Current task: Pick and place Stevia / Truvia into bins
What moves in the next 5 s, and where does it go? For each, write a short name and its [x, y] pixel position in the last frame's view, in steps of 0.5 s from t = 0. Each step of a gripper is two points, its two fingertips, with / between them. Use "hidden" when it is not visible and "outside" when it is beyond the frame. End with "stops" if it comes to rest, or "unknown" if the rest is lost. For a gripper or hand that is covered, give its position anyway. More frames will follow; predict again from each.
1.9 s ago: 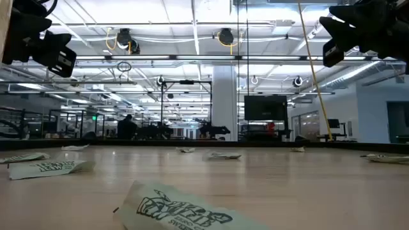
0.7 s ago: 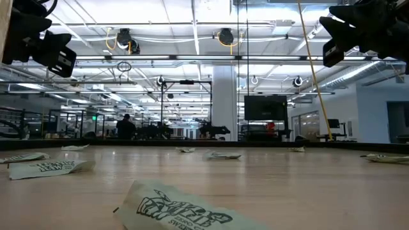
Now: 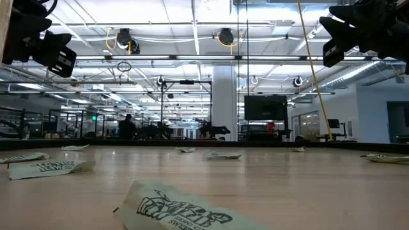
robot's left gripper: [68, 37]/[48, 24] [68, 35]/[48, 21] [73, 27]/[56, 11] [76, 29]/[60, 13] [76, 29]/[60, 13] [97, 48]/[91, 36] [101, 57]/[100, 49] [101, 55]/[100, 48] [101, 56]/[100, 48] [101, 61]/[100, 53] [100, 43]/[102, 37]
robot's right gripper: [328, 17]/[321, 24] [328, 17]/[321, 24] [328, 17]/[321, 24] [328, 17]/[321, 24] [328, 16]/[321, 24] [314, 38]/[309, 45] [309, 117]/[310, 117] [309, 133]/[311, 130] [305, 139]/[306, 136] [306, 144]/[306, 141] [304, 148]/[303, 145]

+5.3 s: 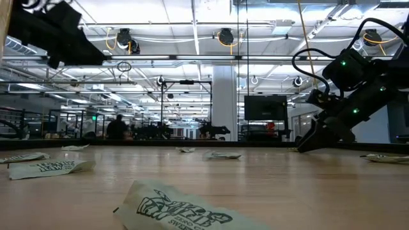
green sweetener packet: [297, 149] [296, 148] [295, 116] [309, 19] [358, 78] hidden hidden hidden hidden hidden hidden
robot's left gripper: [105, 66]/[109, 62] [114, 88]/[120, 85] [118, 86]/[124, 83] [118, 86]/[124, 83] [119, 88]/[124, 84] [119, 87]/[125, 84] [122, 82]/[128, 79] [123, 82]/[129, 79] [124, 83]/[129, 80] [104, 111]/[112, 108] [81, 150]/[90, 151]
robot's right gripper: [302, 148]/[301, 145] [305, 152]/[305, 150] [289, 130]/[289, 130] outside [389, 9]/[389, 9] outside outside outside outside [339, 19]/[338, 21] [327, 31]/[327, 32]

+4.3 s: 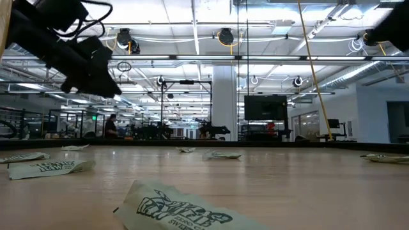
robot's left gripper: [115, 96]/[121, 93] [87, 141]/[96, 141] [83, 151]/[88, 151] [104, 133]/[104, 133] [5, 59]/[5, 59] outside outside outside outside outside outside
robot's right gripper: [371, 30]/[367, 36] [327, 25]/[328, 26] [330, 37]/[329, 38] [329, 36]/[329, 37] [330, 36]/[329, 37] [330, 37]/[328, 37] [330, 37]/[328, 36] [321, 43]/[321, 42] [315, 45]/[315, 44] [314, 46]/[314, 45] [314, 42]/[312, 42]

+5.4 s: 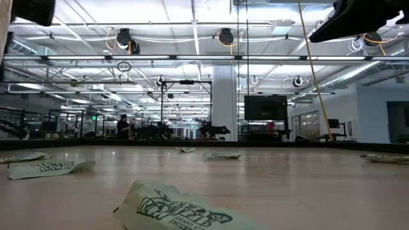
green sweetener packet: [23, 158] [23, 158] [23, 158] [23, 157] [12, 144] [2, 132] hidden hidden hidden hidden hidden
robot's left gripper: [5, 82]/[5, 77] [11, 125]/[12, 121] [25, 161]/[24, 157] [36, 161]/[29, 160] [32, 161]/[31, 161] outside outside outside outside [16, 28]/[11, 18] [83, 37]/[82, 33]
robot's right gripper: [313, 38]/[311, 38] [313, 38]/[312, 39] [313, 38]/[312, 39] [313, 38]/[312, 39] [313, 38]/[312, 39] [313, 38]/[312, 39] [313, 39]/[312, 39] [314, 49]/[312, 48] [291, 29]/[291, 29] [295, 63]/[293, 64] [370, 78]/[365, 83]

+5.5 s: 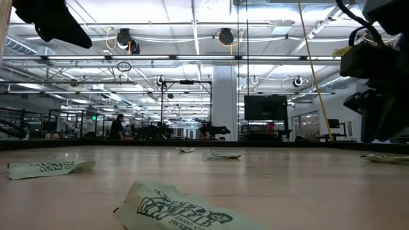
robot's left gripper: [93, 46]/[92, 43] [97, 49]/[97, 46] [101, 51]/[100, 49] [98, 53]/[97, 51] [98, 53]/[98, 50] [99, 52]/[99, 50] [100, 51]/[100, 48] [100, 51]/[99, 49] [100, 51]/[99, 49] [101, 50]/[101, 48] [114, 56]/[116, 54]
robot's right gripper: [379, 133]/[367, 136] [380, 153]/[368, 157] [374, 153]/[373, 153] [378, 71]/[378, 72] outside outside outside outside outside outside [377, 58]/[372, 69]

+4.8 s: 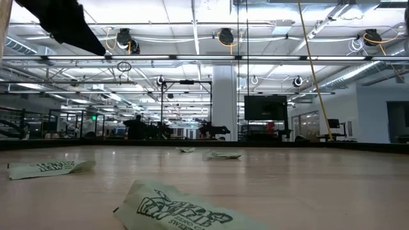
robot's left gripper: [106, 54]/[107, 52] [137, 78]/[139, 76] [162, 124]/[166, 123] [176, 144]/[180, 143] [179, 146]/[183, 144] [178, 145]/[182, 143] [178, 147]/[182, 146] [178, 148]/[182, 146] [176, 150]/[180, 149] [172, 151]/[175, 151] [174, 151]/[174, 151]
robot's right gripper: outside [307, 65]/[311, 67] [290, 82]/[294, 84] [291, 85]/[294, 86] [291, 85]/[294, 86] [291, 85]/[294, 86] [291, 85]/[294, 86] [291, 85]/[294, 86] [291, 85]/[294, 86] [291, 85]/[294, 86] [295, 93]/[298, 93]

